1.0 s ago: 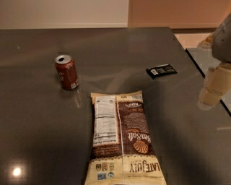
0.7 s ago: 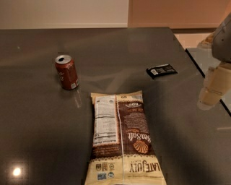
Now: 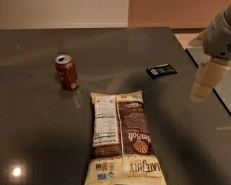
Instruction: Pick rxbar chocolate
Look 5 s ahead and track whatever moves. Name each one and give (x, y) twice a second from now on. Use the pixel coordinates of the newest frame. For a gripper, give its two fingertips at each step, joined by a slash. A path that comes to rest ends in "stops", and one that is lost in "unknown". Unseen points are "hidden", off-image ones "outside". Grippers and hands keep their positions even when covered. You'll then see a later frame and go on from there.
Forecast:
black RXBAR chocolate bar: (162, 71) (162, 71) (162, 71) (162, 71) (162, 71) (162, 71) (162, 71) (162, 71) (162, 74) (164, 76) (167, 76)
robot gripper: (196, 100)/(190, 44) (189, 95)/(183, 46) (183, 90)/(175, 47) (178, 88)/(171, 50) (174, 88)/(165, 52) (170, 88)/(161, 55) (168, 88)/(158, 56) (166, 87)/(157, 61) (163, 85)/(156, 68) (164, 81)/(158, 70) (166, 78)/(162, 69)

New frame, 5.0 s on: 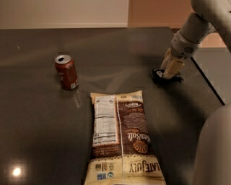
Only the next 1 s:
black RXBAR chocolate bar: (167, 76) (173, 68) (176, 60)
robot gripper: (166, 78)/(162, 69) (170, 71)/(167, 61) (174, 63)/(170, 52)

